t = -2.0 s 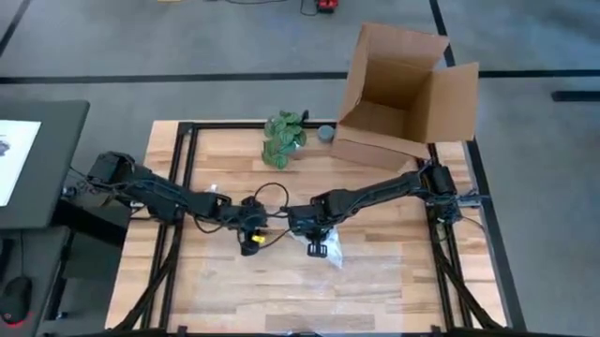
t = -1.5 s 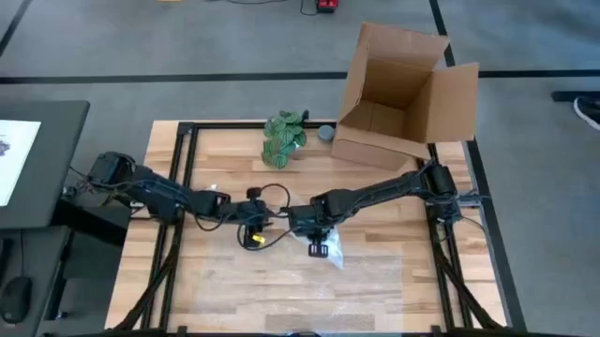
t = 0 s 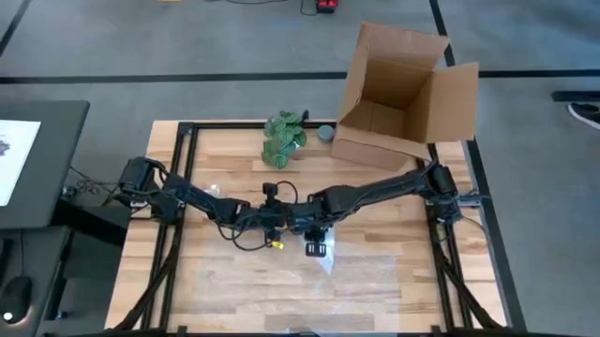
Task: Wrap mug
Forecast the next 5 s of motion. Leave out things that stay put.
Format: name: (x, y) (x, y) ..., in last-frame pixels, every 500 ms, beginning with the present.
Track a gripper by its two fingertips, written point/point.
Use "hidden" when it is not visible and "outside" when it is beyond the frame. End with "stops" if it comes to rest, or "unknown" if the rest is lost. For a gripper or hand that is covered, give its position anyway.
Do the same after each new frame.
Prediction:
right gripper: (308, 235)/(308, 227) (307, 233)/(307, 221) (306, 230)/(306, 214) (309, 236)/(310, 224) (307, 235)/(308, 227) (308, 236)/(309, 228) (309, 235)/(311, 224) (310, 234)/(313, 218) (310, 237)/(313, 224) (309, 238)/(310, 230) (310, 237)/(311, 231)

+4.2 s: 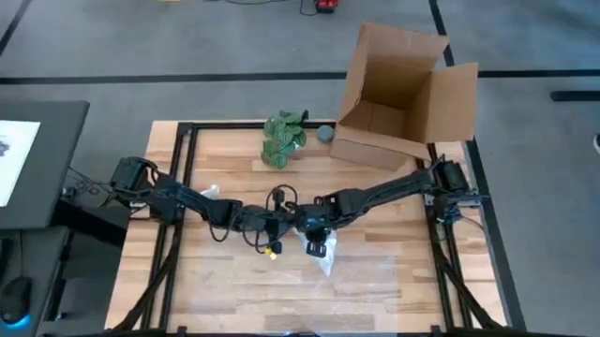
bubble-wrapped mug: (314, 241) (315, 241) (316, 239) (311, 240) (307, 242) (299, 241) (290, 239) (284, 239) stops
left gripper: (301, 227)/(301, 221) (302, 230)/(303, 222) (299, 230)/(300, 220) (298, 229)/(299, 220) (296, 229)/(298, 220) (289, 228)/(290, 218) (278, 224)/(280, 215) (269, 222)/(271, 213) (267, 227)/(269, 218) stops
right gripper: (308, 238)/(310, 229) (309, 238)/(310, 231) (310, 237)/(311, 231) (308, 238)/(309, 231) (306, 240)/(307, 234) (299, 238)/(301, 231) (291, 235)/(293, 229) (285, 235)/(287, 229) (279, 233)/(281, 227) (277, 233)/(279, 226) (277, 233)/(278, 223)

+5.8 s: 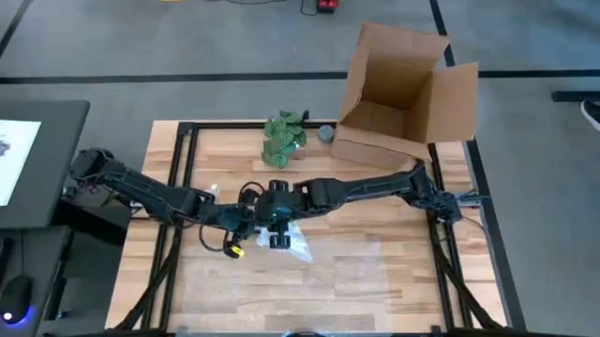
left gripper: (267, 229)/(268, 224) (265, 229)/(266, 223) (255, 230)/(257, 220) (256, 231)/(258, 222) (263, 232)/(265, 225) (263, 233)/(264, 225) (255, 232)/(257, 224) (249, 232)/(250, 225) (253, 234)/(254, 227) (262, 236)/(263, 229) (262, 236)/(264, 230)
right gripper: (277, 233)/(277, 217) (278, 235)/(277, 226) (277, 237)/(276, 229) (278, 237)/(277, 231) (279, 237)/(278, 231) (277, 238)/(276, 231) (277, 237)/(276, 229) (277, 236)/(275, 224) (278, 236)/(276, 223) (279, 237)/(278, 227) (279, 235)/(277, 221)

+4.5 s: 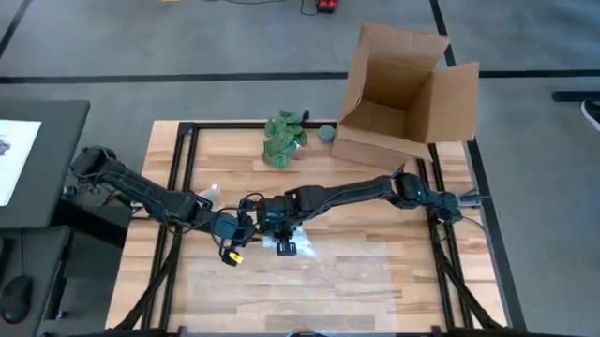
left gripper: (262, 236)/(263, 229) (262, 236)/(264, 230) (263, 236)/(265, 230) (264, 236)/(265, 230) (264, 236)/(266, 230) (265, 235)/(267, 229) (265, 234)/(267, 227) (264, 233)/(266, 227) (262, 232)/(264, 227) (254, 232)/(256, 226) (249, 231)/(250, 226)

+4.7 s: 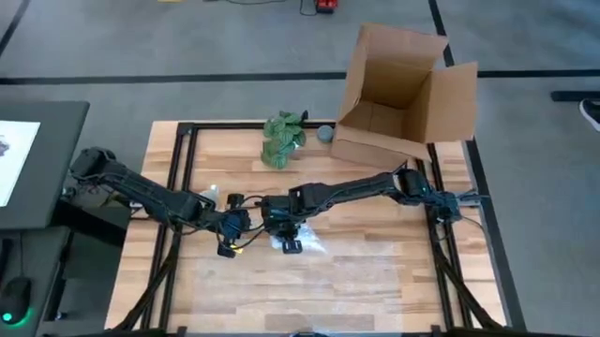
right gripper: (285, 235)/(283, 227) (291, 232)/(288, 219) (291, 234)/(289, 226) (292, 232)/(290, 221) (292, 232)/(290, 220) (291, 233)/(290, 226) (292, 232)/(290, 221) (292, 227)/(290, 212) (288, 226)/(287, 211) (286, 228)/(285, 215) (288, 230)/(287, 220)

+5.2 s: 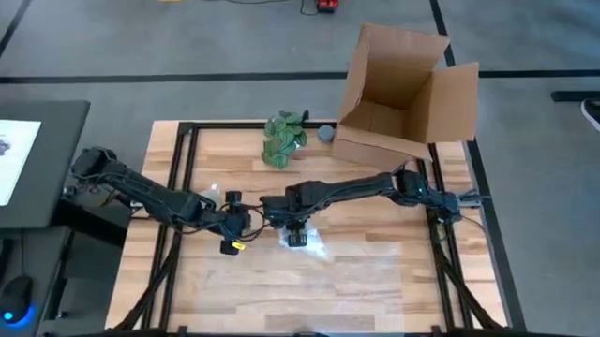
bubble-wrapped mug: (302, 236) (310, 197) (389, 93) (396, 101) (385, 110) hidden hidden hidden hidden hidden (382, 145)
open cardboard box: (398, 100) (398, 100) (398, 100) (395, 99) (383, 97) (382, 102) (383, 106) (384, 109) stops
left gripper: (250, 226)/(251, 221) (251, 223)/(252, 218) (253, 223)/(254, 218) (257, 223)/(257, 217) (260, 224)/(260, 218) (262, 225)/(262, 218) (264, 225)/(264, 218) (265, 225)/(265, 218) (266, 222)/(266, 215) (266, 208)/(264, 201) (265, 199)/(262, 193)
right gripper: (290, 230)/(289, 222) (307, 195)/(306, 184) (389, 96)/(395, 86) (392, 100)/(399, 93) (379, 114)/(388, 111) (374, 131)/(383, 130) (374, 137)/(384, 138) (374, 141)/(386, 142) (376, 141)/(389, 143) (379, 124)/(393, 129) (381, 114)/(396, 121)

